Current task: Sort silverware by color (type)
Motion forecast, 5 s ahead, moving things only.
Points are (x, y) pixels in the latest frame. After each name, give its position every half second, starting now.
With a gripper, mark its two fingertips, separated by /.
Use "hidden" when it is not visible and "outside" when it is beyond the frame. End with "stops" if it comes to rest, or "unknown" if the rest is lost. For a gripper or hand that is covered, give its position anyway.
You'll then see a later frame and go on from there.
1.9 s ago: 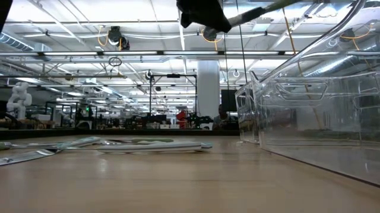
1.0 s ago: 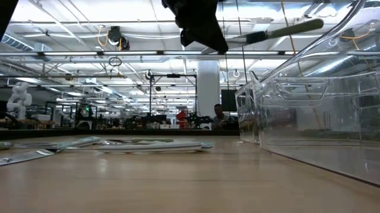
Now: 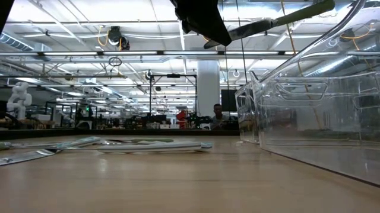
green-handled knife: (270, 24) (270, 24) (274, 26) (282, 35) (297, 61) (309, 104) (310, 139) stops
robot's left gripper: (228, 43)/(228, 43) (228, 44)/(228, 43) (227, 43)/(228, 43) (211, 40)/(215, 36) (179, 36)/(178, 35) (176, 26)/(173, 23) (163, 28)/(157, 24) (141, 66)/(125, 70) (157, 108)/(146, 115) (170, 136)/(165, 142) (166, 147)/(163, 153)
robot's right gripper: (304, 4)/(299, 8) (304, 24)/(298, 28) (302, 27)/(301, 28) (313, 36)/(312, 36) (332, 45)/(331, 45) (344, 81)/(341, 80) (338, 83)/(331, 79) (317, 39)/(308, 43) outside outside outside

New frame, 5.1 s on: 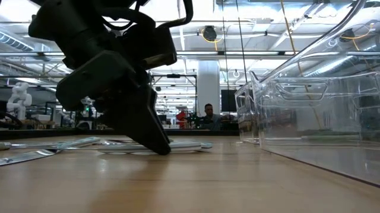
white-handled knife: (108, 147) (110, 146) (115, 129) (160, 70) (205, 10) (230, 5) (255, 0) (289, 2) (296, 11) hidden hidden
robot's left gripper: (167, 154)/(166, 159) (171, 155)/(171, 157) (179, 135)/(178, 137) (186, 94)/(186, 94) (222, 13)/(221, 12) outside outside outside outside outside outside
robot's right gripper: outside outside outside outside outside/(308, 1) outside/(326, 2) outside stops

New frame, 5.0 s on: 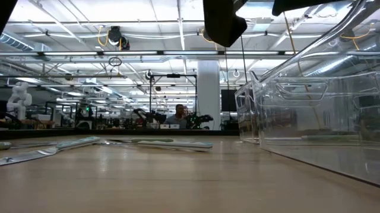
robot's left gripper: outside outside outside (193, 26)/(167, 13) (167, 48)/(150, 42) (139, 89)/(132, 89) (125, 100)/(117, 103) (122, 110)/(115, 115) (129, 109)/(123, 113) (124, 129)/(117, 134) (125, 137)/(118, 142)
robot's right gripper: outside outside outside outside outside (216, 3)/(218, 10) (173, 66)/(179, 66) (161, 112)/(166, 109) (158, 127)/(164, 123) (156, 147)/(162, 141) (168, 151)/(173, 145)

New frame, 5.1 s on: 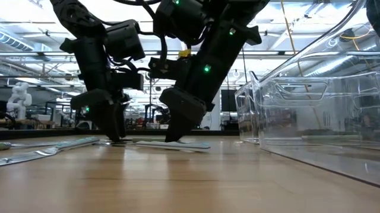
green-handled knife: (135, 141) (131, 138) (131, 138) (131, 139) (135, 139) (139, 132) (154, 100) (170, 68) (188, 62) (207, 96) (227, 130)
robot's left gripper: (124, 137)/(117, 142) (126, 133)/(118, 138) (131, 131)/(122, 136) (128, 127)/(120, 131) (124, 114)/(117, 117) (119, 111)/(111, 116) (117, 89)/(111, 91) (130, 59)/(122, 58) (146, 8)/outside (169, 59)/(165, 64) (193, 96)/(190, 101)
robot's right gripper: (170, 150)/(174, 146) (176, 149)/(177, 148) (178, 151)/(179, 150) (179, 150)/(179, 150) (182, 143)/(182, 143) (185, 144)/(185, 143) (185, 131)/(186, 131) (210, 82)/(210, 81) (236, 47)/(236, 47) (234, 46)/(234, 46) (237, 48)/(237, 48)

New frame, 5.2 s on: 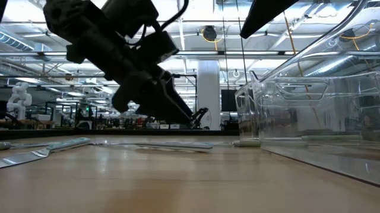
green-handled knife: (235, 143) (235, 143) (235, 143) (180, 145) (125, 147) (70, 149) (70, 149) (70, 149) (79, 149) (115, 150) (131, 147)
teal patterned utensil: (150, 146) (150, 146) (150, 146) (115, 147) (80, 149) (45, 150) (45, 150) (45, 150) (53, 151) (88, 158) (93, 157)
teal patterned fork: (45, 151) (45, 151) (45, 151) (42, 151) (39, 150) (36, 149) stops
robot's left gripper: (192, 113)/(189, 121) (189, 134)/(187, 143) (190, 131)/(188, 138) (191, 136)/(191, 137) (160, 152)/(160, 152) (122, 138)/(121, 138) (104, 122)/(104, 122) (68, 120)/(67, 120) (62, 145)/(61, 146) (113, 142)/(113, 142) (124, 145)/(124, 145)
robot's right gripper: (238, 49)/(238, 49) (237, 48)/(237, 48) (237, 49)/(237, 49) (237, 48)/(237, 48) (237, 48)/(237, 48) (200, 69)/(200, 69) (200, 72)/(200, 72) (223, 58)/(223, 58) (223, 59)/(223, 59) (222, 58)/(221, 59) (177, 54)/(178, 55)

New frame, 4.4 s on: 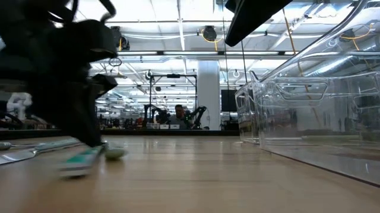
green-handled knife: (112, 151) (128, 148) (144, 145) (147, 144) (147, 144) (136, 141) (145, 145) (157, 144) (157, 144) (152, 144) (147, 144)
teal patterned utensil: (87, 159) (92, 157) (96, 156) stops
teal patterned fork: (36, 151) (36, 151) (36, 151) (36, 151) (36, 151) (23, 153) stops
robot's left gripper: (99, 146)/(98, 147) (121, 142)/(120, 142) (149, 133)/(148, 134) (117, 104)/(116, 104) (124, 104)/(123, 104) (124, 108)/(122, 109) (122, 129)/(118, 132) (121, 128)/(117, 131) (120, 129)/(116, 131) (117, 130)/(111, 132) (114, 128)/(108, 130)
robot's right gripper: (222, 59)/(222, 59) (188, 53)/(188, 53) (167, 97)/(172, 98) (165, 127)/(176, 125) (175, 162)/(183, 157) (183, 158)/(184, 158) (186, 153)/(186, 153) (200, 148)/(205, 141) (204, 166)/(207, 160) (205, 159)/(205, 159) (202, 157)/(203, 156)

